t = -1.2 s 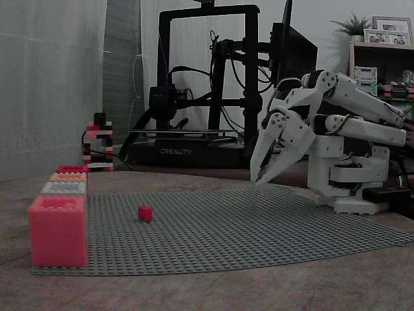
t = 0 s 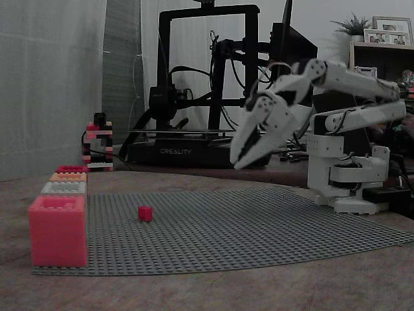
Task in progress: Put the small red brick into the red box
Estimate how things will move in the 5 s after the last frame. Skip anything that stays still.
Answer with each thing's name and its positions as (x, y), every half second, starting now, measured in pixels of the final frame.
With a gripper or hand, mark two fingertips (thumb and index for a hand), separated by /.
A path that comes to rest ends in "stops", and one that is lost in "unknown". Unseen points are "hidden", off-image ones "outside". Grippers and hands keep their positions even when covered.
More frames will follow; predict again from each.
small red brick: (145, 213) (145, 213) (145, 213) (145, 213) (145, 213) (148, 213) (149, 201) (127, 161) (96, 129) (88, 141) hidden
human hand: (404, 119)/(401, 127) (397, 107)/(392, 114) (391, 102)/(384, 109) (384, 98)/(376, 104) (384, 97)/(376, 104) (384, 97)/(376, 105) (386, 97)/(377, 104) (388, 96)/(379, 102) (385, 96)/(376, 103) (379, 97)/(372, 106) (376, 99)/(369, 107)
gripper: (232, 164)/(232, 164) (207, 173)/(193, 169) (174, 183)/(154, 181) (159, 202)/(138, 201) (155, 209)/(133, 209) (153, 218)/(133, 218) (156, 220)/(151, 220) (127, 160)/(122, 158) (88, 128)/(85, 125) (88, 149)/(85, 146) (80, 161)/(77, 157)

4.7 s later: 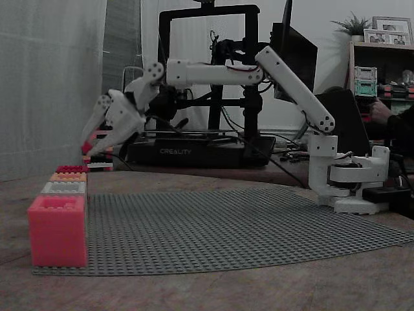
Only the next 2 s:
human hand: (377, 98)/(370, 106) (376, 99)/(369, 108) (394, 97)/(386, 103) outside outside
gripper: (85, 155)/(82, 152) (79, 162)/(74, 155) (89, 149)/(89, 149) (192, 157)/(192, 157) (244, 180)/(244, 180)

